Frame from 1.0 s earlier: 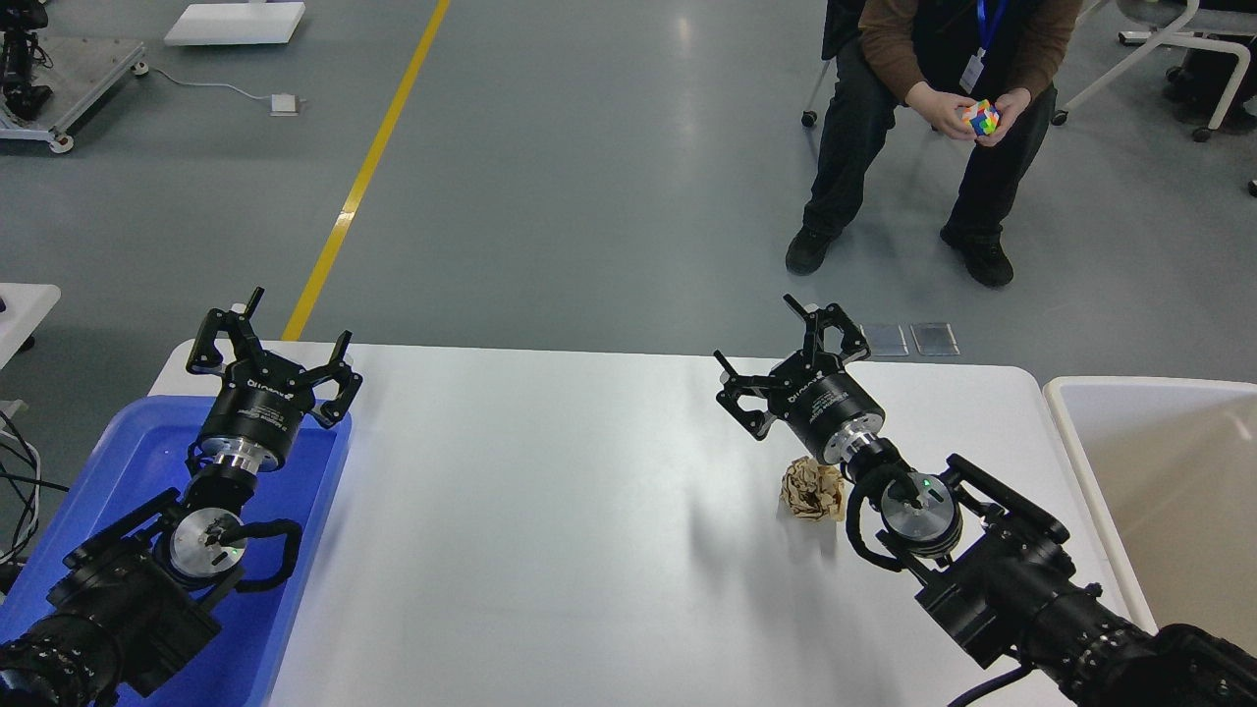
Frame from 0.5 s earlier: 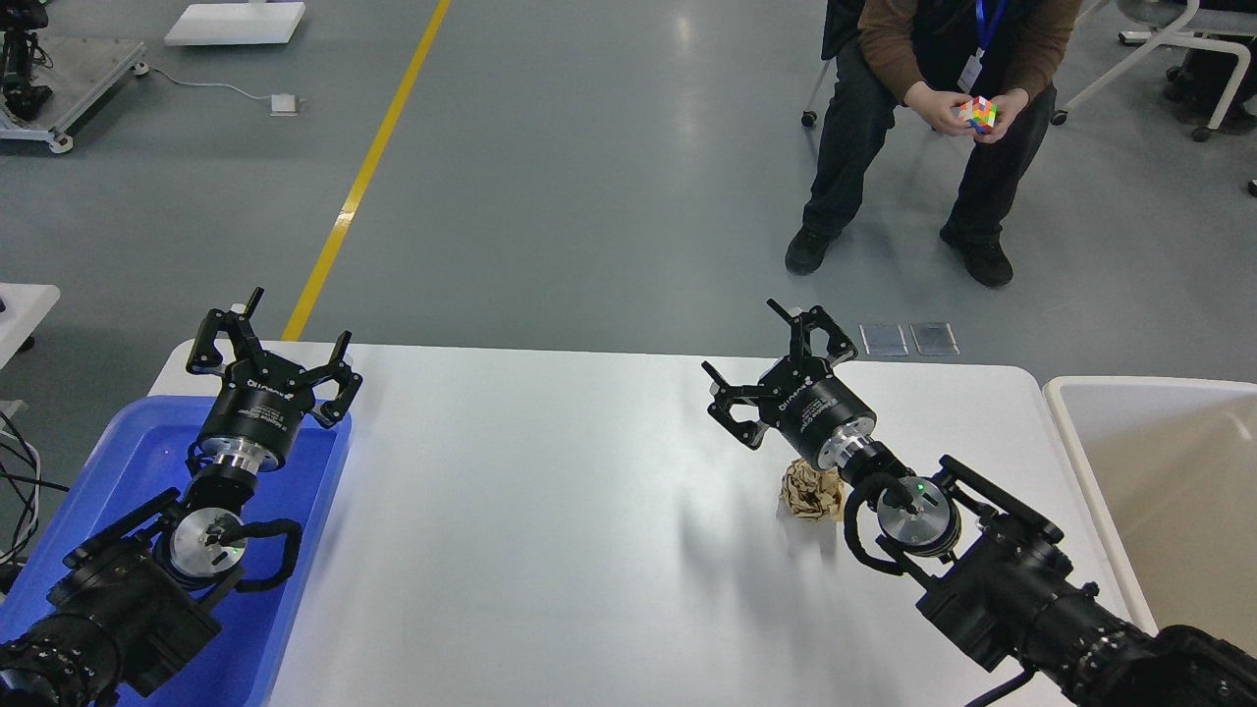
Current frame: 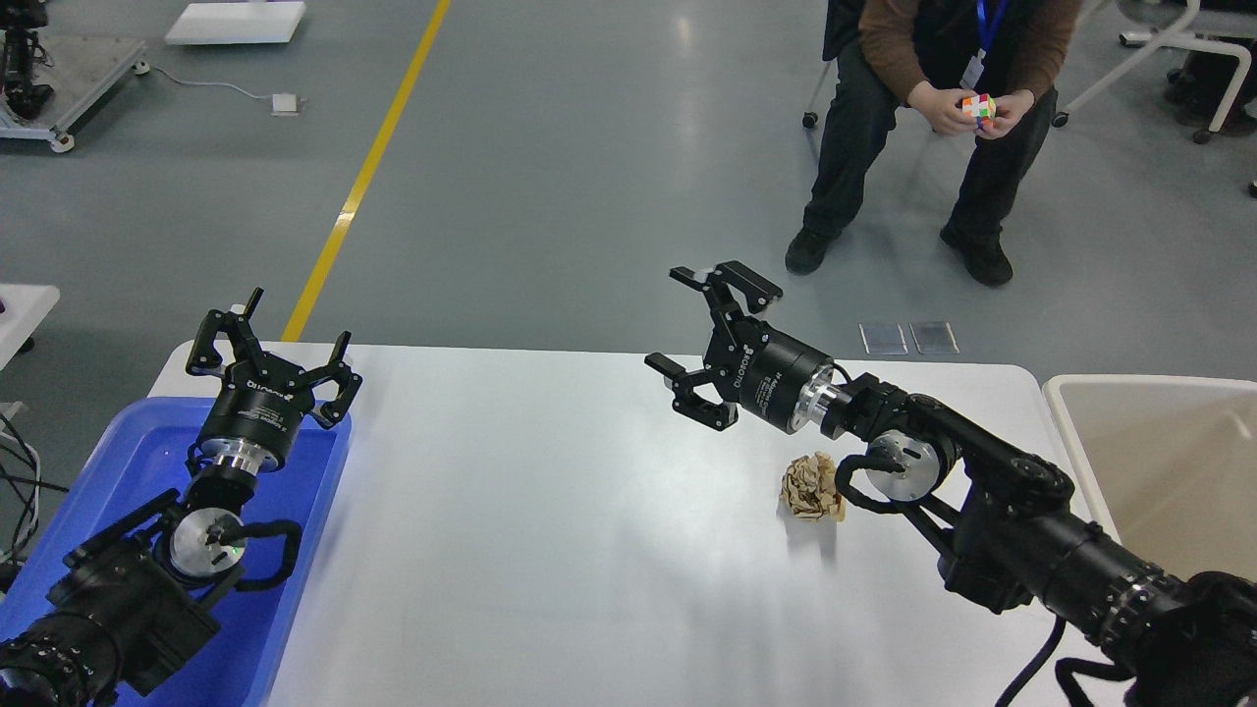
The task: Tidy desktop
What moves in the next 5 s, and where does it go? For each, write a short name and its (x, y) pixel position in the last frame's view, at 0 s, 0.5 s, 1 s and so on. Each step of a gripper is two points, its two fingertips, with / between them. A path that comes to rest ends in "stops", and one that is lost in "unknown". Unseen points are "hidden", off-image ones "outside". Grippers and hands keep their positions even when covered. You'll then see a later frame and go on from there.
crumpled brown paper ball: (813, 489) (813, 489) (813, 489) (813, 489) (813, 489) (813, 489) (815, 489) (823, 485) (881, 404) (949, 313) (1090, 253)
robot's right gripper: (676, 263)/(653, 341) (643, 353)/(690, 389) (713, 401)/(772, 396) (762, 441)/(821, 425) (773, 470)/(830, 453) (759, 474)/(814, 455) (776, 468)/(799, 459) (798, 465)/(798, 465) (813, 419)/(813, 419) (864, 287)/(864, 287) (1074, 219)/(1074, 219)

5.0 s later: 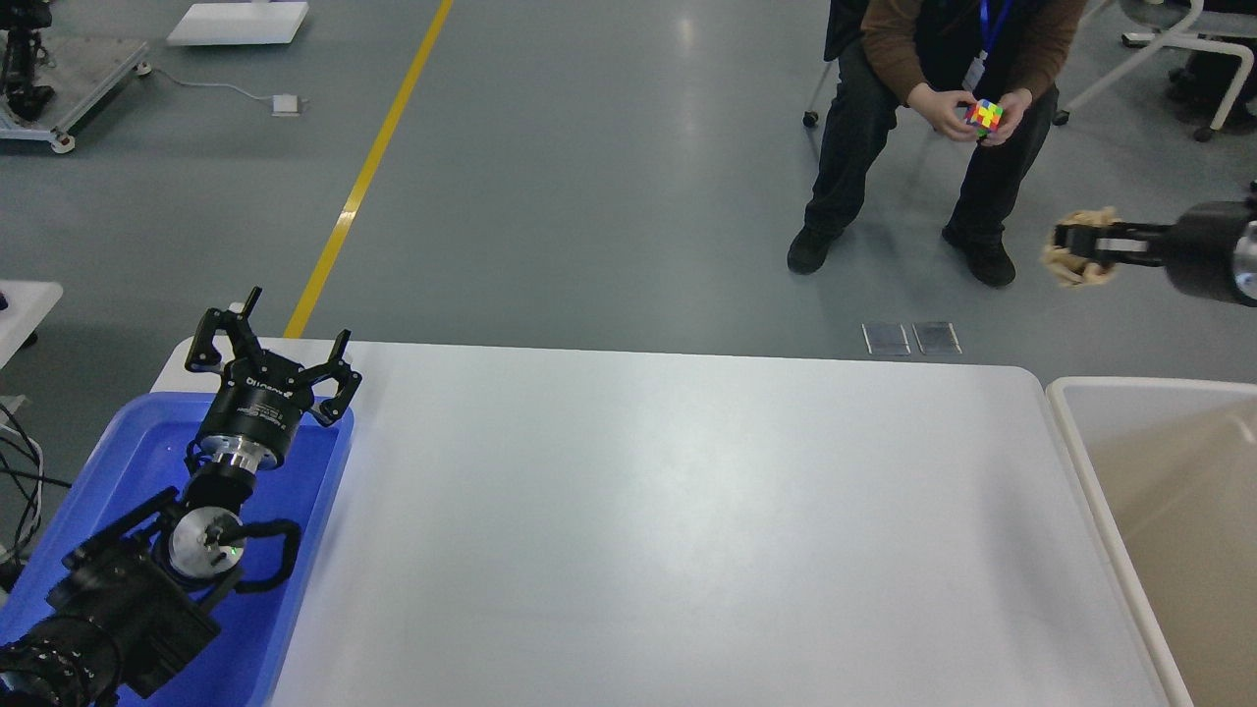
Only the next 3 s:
crumpled brown paper ball: (1082, 247) (1255, 370) (1236, 513) (1199, 560) (1220, 568) hidden hidden
robot's right gripper: (1058, 218)/(1058, 218) outside outside (1232, 524)/(1244, 576) outside outside/(1247, 504) (1116, 243)/(1042, 295)

